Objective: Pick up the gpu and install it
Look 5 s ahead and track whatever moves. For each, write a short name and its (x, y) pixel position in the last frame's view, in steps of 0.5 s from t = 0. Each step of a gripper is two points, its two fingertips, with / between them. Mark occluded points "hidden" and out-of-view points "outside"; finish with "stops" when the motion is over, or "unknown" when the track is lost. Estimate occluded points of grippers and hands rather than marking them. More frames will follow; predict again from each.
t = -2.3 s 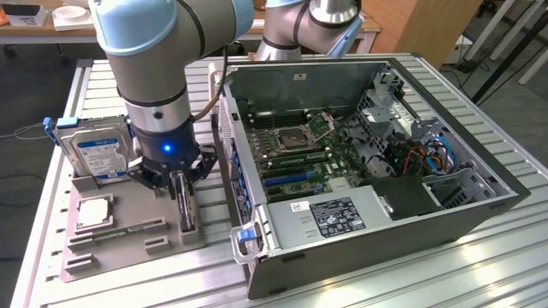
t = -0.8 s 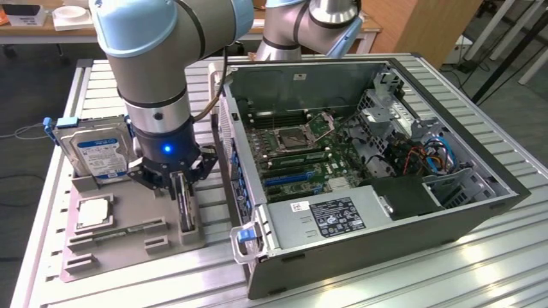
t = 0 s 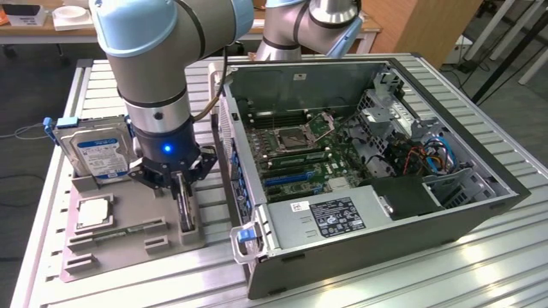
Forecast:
graphics card: (182, 192) (182, 192) (182, 192) (182, 191) (182, 189) (181, 186) (181, 183) (180, 180) (179, 176) (178, 170) (176, 163)
gripper: (189, 194)/(178, 197) (189, 194)/(178, 197) (189, 194)/(178, 196) (189, 194)/(178, 196) (189, 192)/(177, 194) (188, 189)/(176, 191) (187, 186)/(176, 188) (187, 183)/(175, 185) (186, 180)/(174, 182) (185, 174)/(173, 176) (184, 167)/(171, 169)

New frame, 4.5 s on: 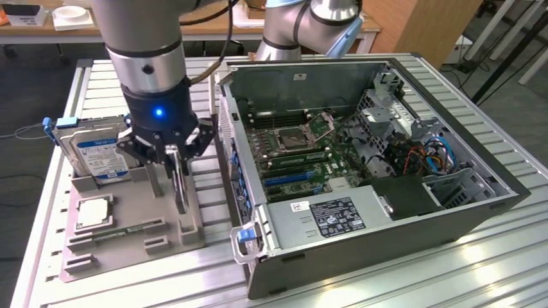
graphics card: (178, 170) (176, 163) (175, 156) (174, 147) (172, 139) (172, 134) (174, 130) (179, 128) (186, 126) (190, 124) (193, 121)
gripper: (185, 174)/(173, 176) (184, 167)/(171, 169) (183, 160)/(170, 162) (182, 152)/(168, 154) (181, 144)/(166, 146) (179, 137)/(165, 139) (182, 133)/(167, 135) (187, 131)/(172, 133) (195, 130)/(181, 132) (200, 128)/(186, 130) (200, 127)/(186, 128)

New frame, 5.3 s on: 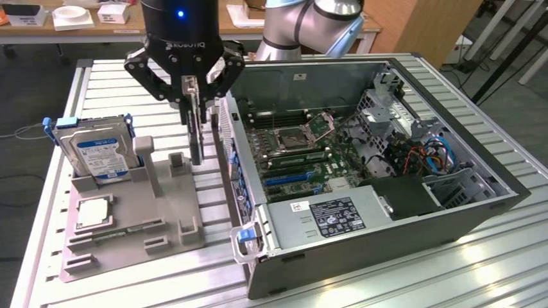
graphics card: (193, 119) (201, 118) (209, 117) (218, 116) (225, 115) (232, 114) (239, 113) (246, 112) (254, 111) (262, 110) (271, 110)
gripper: (200, 125)/(186, 126) (208, 123)/(194, 123) (215, 121)/(201, 121) (223, 120)/(209, 120) (230, 119)/(216, 119) (237, 118)/(223, 118) (243, 117)/(230, 117) (249, 117)/(235, 117) (257, 116)/(243, 115) (264, 114)/(251, 114) (272, 113)/(259, 113)

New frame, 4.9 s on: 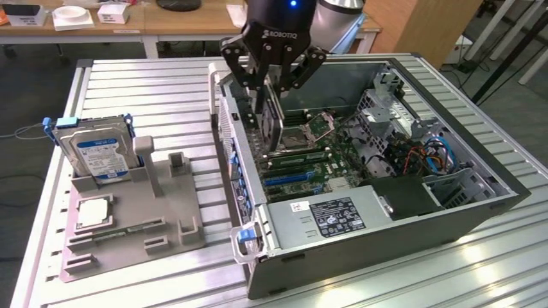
graphics card: (269, 110) (278, 109) (287, 108) (295, 107) (303, 106) (310, 104) (314, 100) (317, 96) stops
gripper: (270, 113)/(257, 113) (279, 113)/(266, 113) (287, 112)/(274, 112) (294, 111)/(282, 111) (302, 110)/(290, 110) (308, 107)/(296, 107) (313, 103)/(301, 103) (316, 99)/(305, 99) stops

